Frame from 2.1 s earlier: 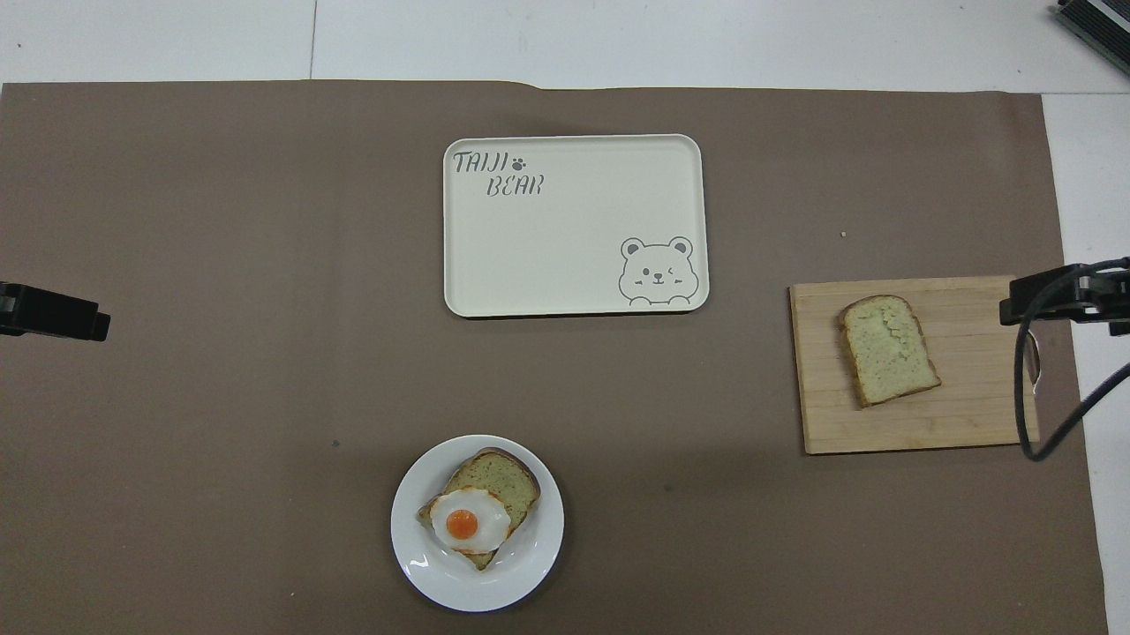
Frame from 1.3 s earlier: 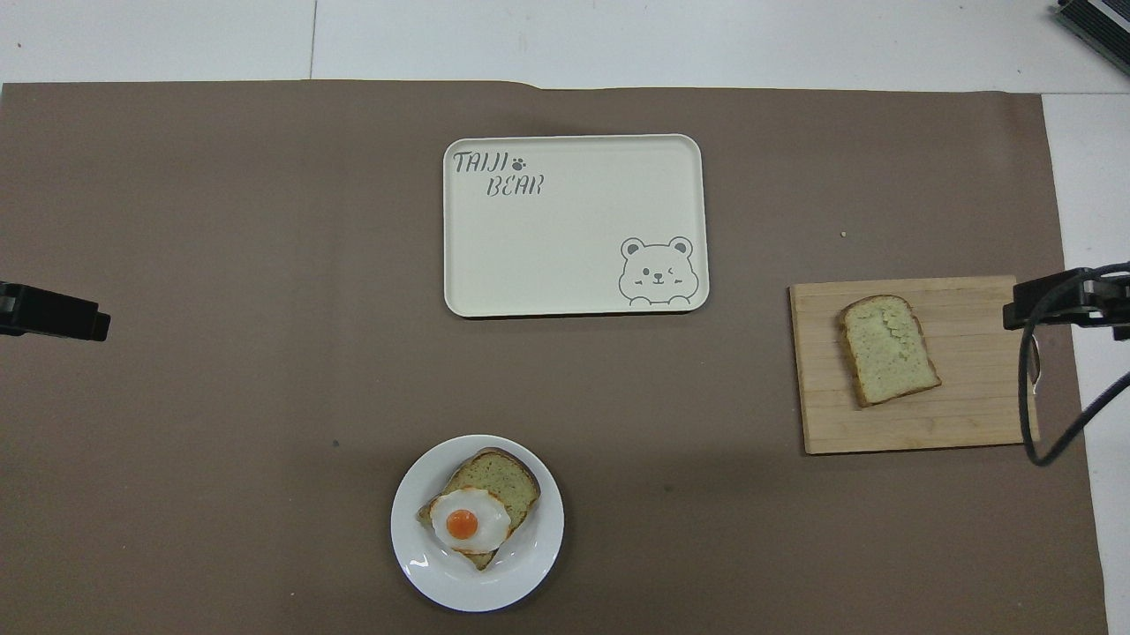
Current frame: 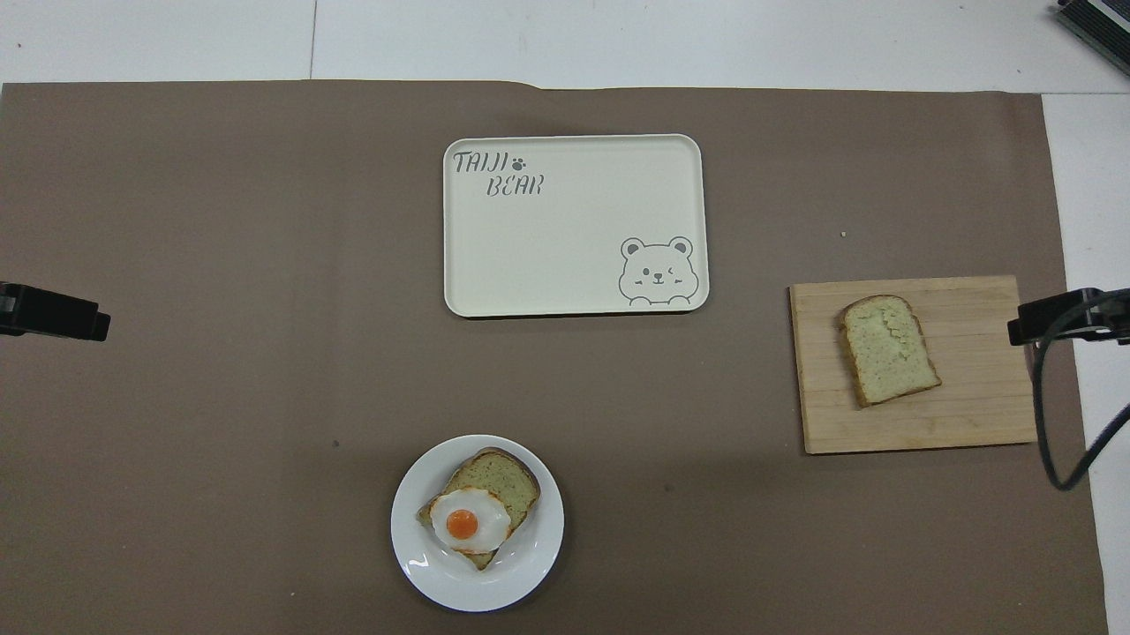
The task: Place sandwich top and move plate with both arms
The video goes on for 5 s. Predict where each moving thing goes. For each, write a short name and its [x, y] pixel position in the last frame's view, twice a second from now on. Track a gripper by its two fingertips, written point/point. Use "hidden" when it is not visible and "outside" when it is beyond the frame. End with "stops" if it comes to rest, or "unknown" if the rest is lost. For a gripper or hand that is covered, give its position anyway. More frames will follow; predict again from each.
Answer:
plain bread slice: [888, 349] [888, 349] [888, 349] [888, 349] [888, 349] [888, 349] [888, 349] [887, 351] [858, 341] [805, 333] [685, 351]
robot's right gripper: [1118, 332]/[1018, 332] outside/[1041, 328] [1083, 317]/[1000, 324] [1017, 327]/[947, 333] [992, 334]/[931, 345] [941, 350]/[908, 356] [923, 356]/[913, 358] [920, 361]/[917, 362] [919, 342]/[916, 343] [842, 343]/[840, 343] [724, 357]/[721, 357]

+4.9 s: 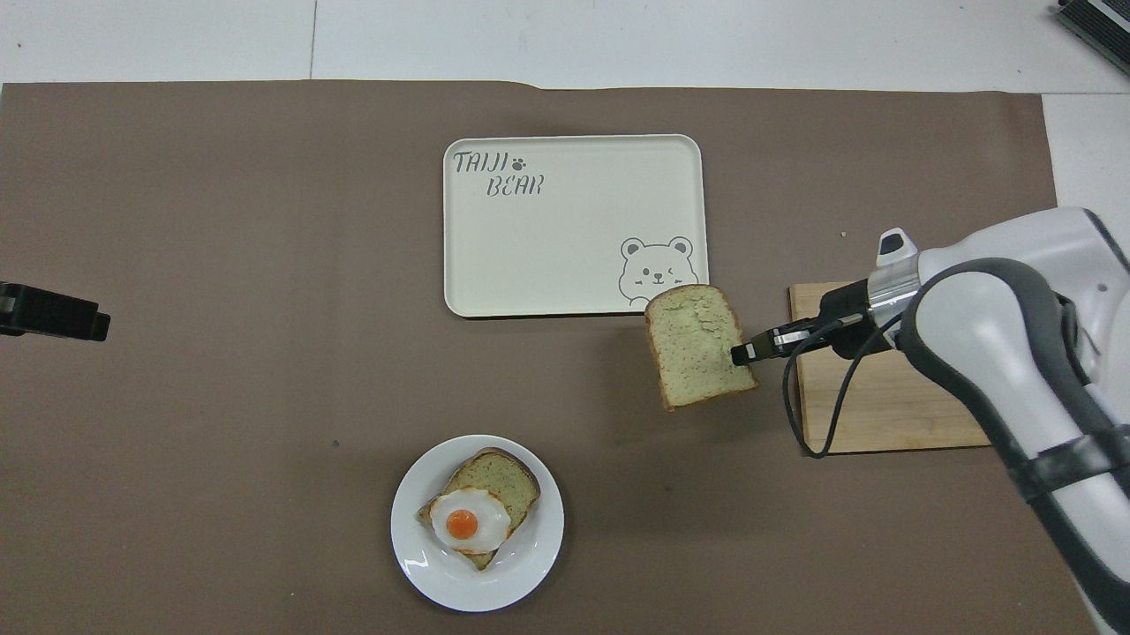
plain bread slice: [699, 347] [577, 379] [504, 454] [484, 489] stops
robot's left gripper: [100, 325]/outside [100, 325]/outside [100, 325]/outside [100, 325]/outside [100, 325]/outside [100, 325]/outside [102, 325]/outside [124, 326]/[21, 313] [206, 342]/[123, 330] [310, 434]/[249, 413] [355, 491]/[305, 472]
robot's right gripper: [737, 355]/[735, 356] [615, 394]/[611, 394] [540, 475]/[536, 475] [520, 513]/[514, 513] [544, 489]/[494, 488] [579, 412]/[517, 414] [682, 337]/[614, 344] [858, 304]/[780, 314] [1012, 302]/[922, 301] [1093, 312]/[994, 306] [1087, 312]/[989, 306]

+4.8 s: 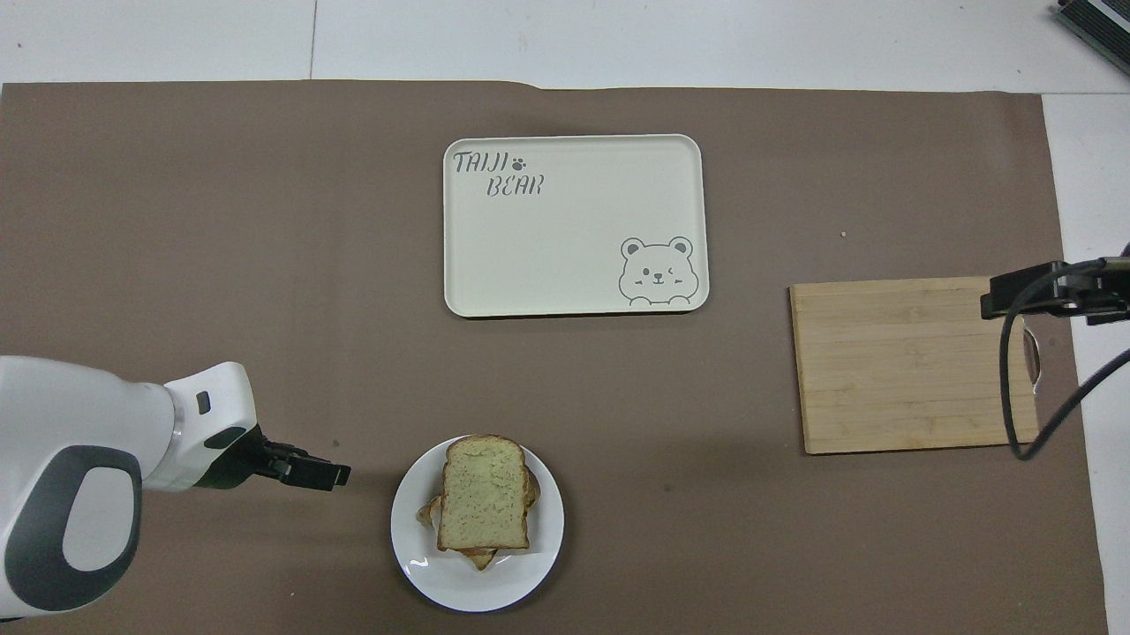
plain bread slice: [484, 496] [484, 496] [484, 496] [491, 503] [491, 499] [488, 450] [482, 368] [495, 255] [534, 176] [559, 154] [568, 169]
white plate with egg toast: [477, 522] [477, 522] [477, 522] [484, 528] [480, 524] [472, 478] [467, 400] [486, 291] [527, 212] [552, 188] [562, 203]
robot's left gripper: [346, 471]/[293, 452] [386, 505]/[337, 485] [423, 527]/[381, 510] [408, 528]/[404, 526] [410, 524]/[407, 523] [385, 472]/[383, 472] [377, 402]/[377, 402] [377, 295]/[377, 296] [449, 225]/[449, 227] [482, 200]/[481, 202] [495, 217]/[493, 220]

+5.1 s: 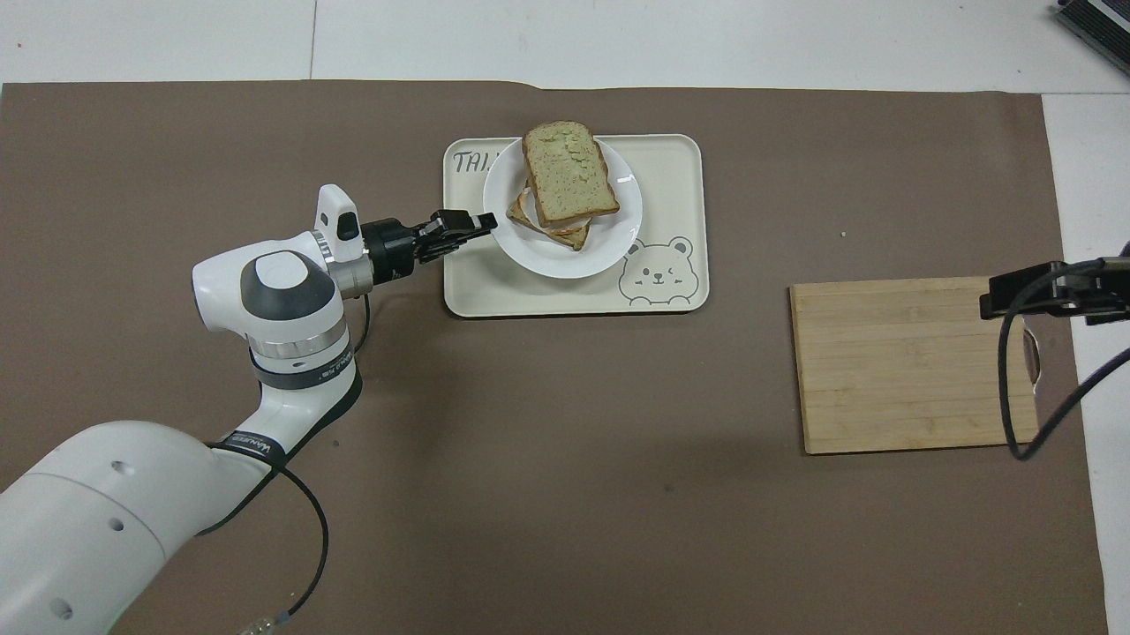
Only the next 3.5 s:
robot's left gripper: [494, 217]/[490, 221] [466, 201]/[440, 219] [406, 163]/[369, 182] [265, 189]/[195, 182] [110, 237]/[14, 221] [76, 268]/outside [39, 304]/outside [43, 313]/outside

